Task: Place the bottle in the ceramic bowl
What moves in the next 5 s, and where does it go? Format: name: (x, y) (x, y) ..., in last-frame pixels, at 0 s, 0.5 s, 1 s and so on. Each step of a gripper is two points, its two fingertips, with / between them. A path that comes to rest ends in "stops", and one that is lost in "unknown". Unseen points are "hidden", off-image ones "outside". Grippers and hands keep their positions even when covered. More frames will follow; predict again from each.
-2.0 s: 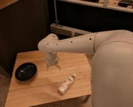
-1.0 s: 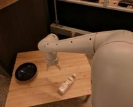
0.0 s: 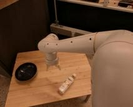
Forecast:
small white labeled bottle: (67, 85) (67, 85) (67, 85) (67, 85) (67, 85) (66, 85) (64, 85) (64, 85) (62, 85) (61, 85) (60, 81)
robot's right gripper: (47, 69)/(60, 68) (53, 68)/(66, 69) (66, 69)/(77, 74) (70, 72)/(79, 79) (68, 73)/(77, 80) (64, 73)/(73, 80) (63, 76)/(73, 83) (62, 78)/(73, 84) (59, 79)/(65, 84) (61, 81)/(62, 81) (60, 79)/(61, 79)

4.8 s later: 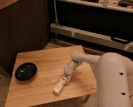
small white labeled bottle: (60, 85) (59, 76) (56, 68) (51, 62) (46, 61) (44, 62) (42, 62) (42, 62) (40, 61) (39, 61) (37, 62)
robot's right gripper: (61, 81)/(62, 81) (60, 74)/(60, 74) (58, 63)/(59, 64) (51, 59)/(52, 59) (46, 59)/(46, 59) (44, 60)/(45, 60) (45, 60)/(46, 60) (45, 59)/(45, 59) (43, 58)/(44, 59) (41, 58)/(42, 58) (39, 58)/(40, 58)

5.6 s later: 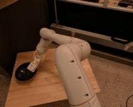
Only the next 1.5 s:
small white labeled bottle: (35, 63) (32, 66) (30, 67) (30, 67)
robot's right gripper: (37, 60)/(38, 60) (34, 62)/(35, 62) (29, 62)/(36, 64) (26, 61)/(39, 65)

